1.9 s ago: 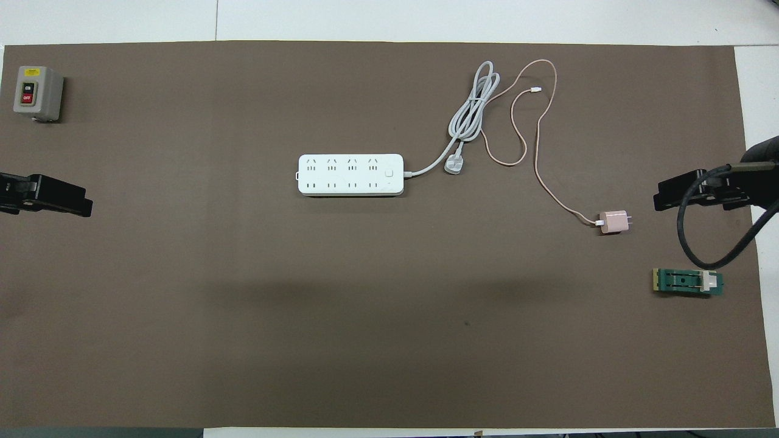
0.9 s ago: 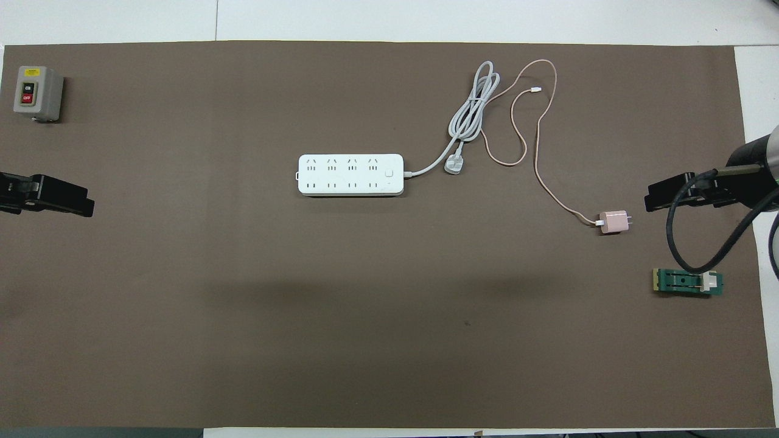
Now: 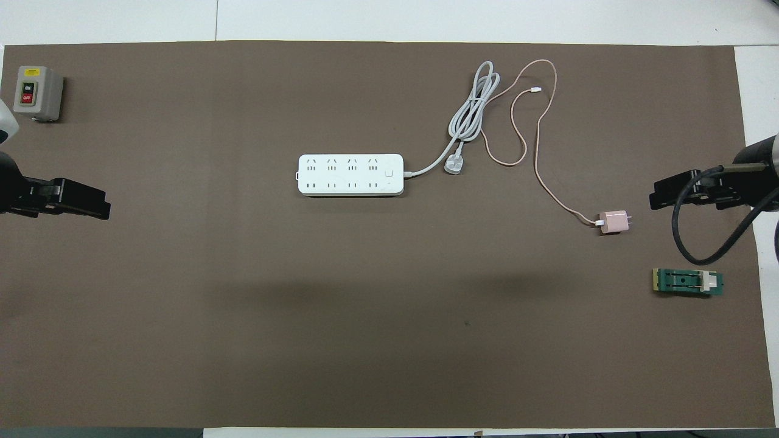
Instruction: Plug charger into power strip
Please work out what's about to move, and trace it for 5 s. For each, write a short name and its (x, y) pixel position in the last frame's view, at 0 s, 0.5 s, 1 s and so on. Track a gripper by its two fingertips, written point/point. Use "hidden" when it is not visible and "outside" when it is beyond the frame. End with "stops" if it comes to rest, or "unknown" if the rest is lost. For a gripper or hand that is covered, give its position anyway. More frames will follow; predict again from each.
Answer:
pink charger: (615, 221) (615, 221) (615, 221) (615, 221) (615, 221) (615, 221) (615, 221) (615, 221) (614, 222) (610, 223) (592, 186)
robot's left gripper: (103, 212)/(36, 212) (105, 206)/(38, 206) (134, 171)/(72, 170) (168, 194)/(113, 194) (214, 204)/(172, 209) (265, 199)/(243, 207) (284, 169)/(276, 188) (343, 154)/(343, 174) (376, 154)/(374, 170) (380, 163)/(380, 178) (340, 167)/(347, 181)
robot's right gripper: (709, 220)/(652, 195) (673, 231)/(632, 188) (647, 224)/(617, 181) (636, 216)/(615, 171) (631, 221)/(618, 178) (619, 231)/(605, 189) (619, 241)/(606, 200) (625, 246)/(613, 206) (621, 247)/(610, 210) (611, 231)/(606, 210) (590, 199)/(586, 176)

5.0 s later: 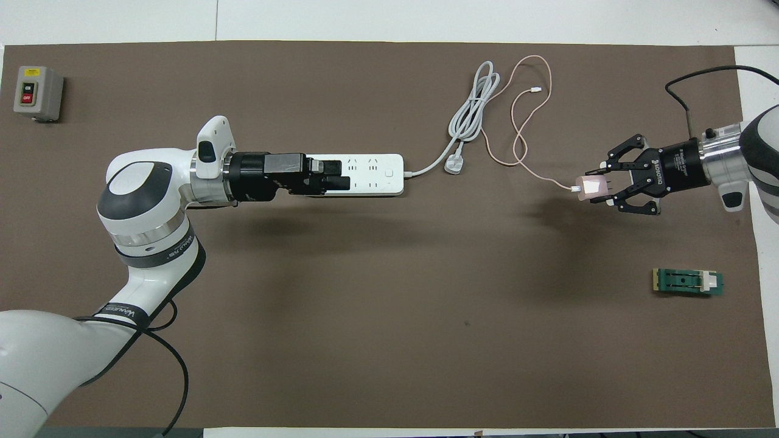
pink charger: (593, 186) (566, 178) (497, 161) (453, 159) (433, 157) (417, 159) (409, 162) stops
robot's left gripper: (342, 168)/(349, 182) (340, 173)/(348, 186) (350, 173)/(355, 186) (370, 162)/(373, 175) (381, 155)/(381, 169) (393, 148)/(390, 162) (399, 148)/(395, 162) (400, 148)/(397, 161) (404, 151)/(402, 156) stops
robot's right gripper: (592, 199)/(588, 177) (543, 183)/(540, 159) (496, 175)/(494, 149) (447, 174)/(446, 147) (429, 169)/(430, 142) (410, 173)/(411, 146) (407, 179)/(408, 153) (404, 183)/(405, 156) (405, 180)/(406, 153) (405, 180)/(406, 153) (411, 192)/(414, 143)

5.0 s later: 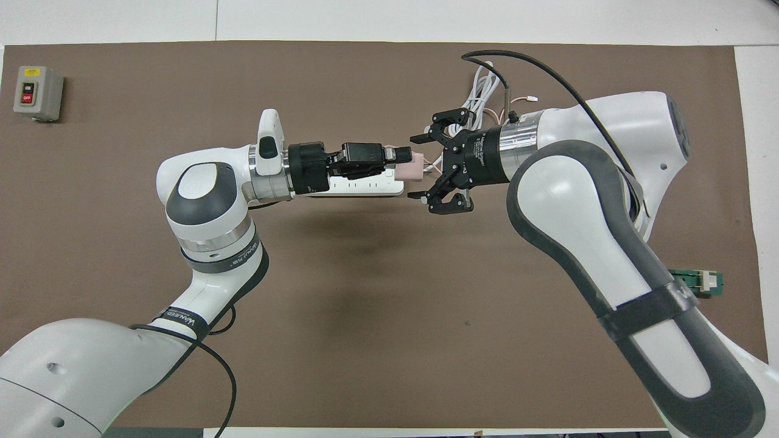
pink charger: (409, 167) (396, 151) (326, 148) (238, 167) (131, 221) (71, 242) (24, 244) hidden hidden hidden (55, 190)
robot's left gripper: (407, 152)/(405, 156) (395, 136)/(392, 140) (347, 112)/(342, 117) (238, 148)/(229, 152) (134, 209)/(120, 213) (58, 229)/(40, 231) (4, 230)/outside outside outside outside outside
robot's right gripper: (411, 191)/(413, 143) (441, 193)/(439, 139) (509, 200)/(491, 148) (584, 207)/(543, 167) (635, 205)/(585, 176) (637, 199)/(584, 173) (712, 199)/(654, 184) (737, 196)/(674, 187) (741, 188)/(678, 184) stops

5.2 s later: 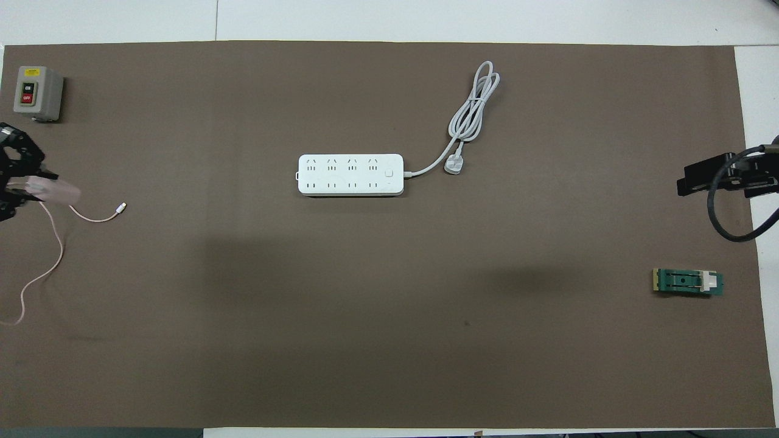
pink charger: (55, 190) (166, 196) (244, 209) (266, 205) (278, 191) (295, 177) (299, 175) (303, 184) stops
robot's left gripper: (44, 175)/(34, 193) (174, 187)/(173, 206) (245, 197)/(244, 214) (257, 193)/(256, 209) (271, 177)/(271, 193) (285, 168)/(284, 183) (292, 166)/(291, 180) (292, 175)/(292, 190) stops

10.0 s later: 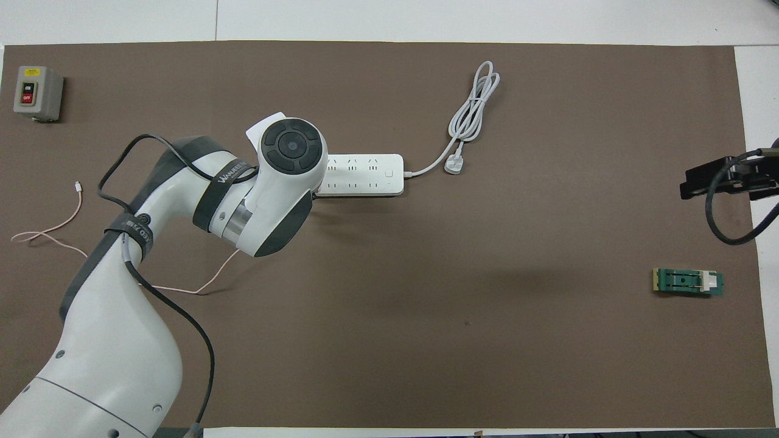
robot's left gripper: (285, 164)/(278, 197) (244, 146)/(229, 189) (138, 151)/(101, 193) (50, 184)/outside (50, 200)/outside (60, 203)/outside (75, 198)/(4, 210) (81, 200)/(10, 209) (88, 203)/(17, 209) stops

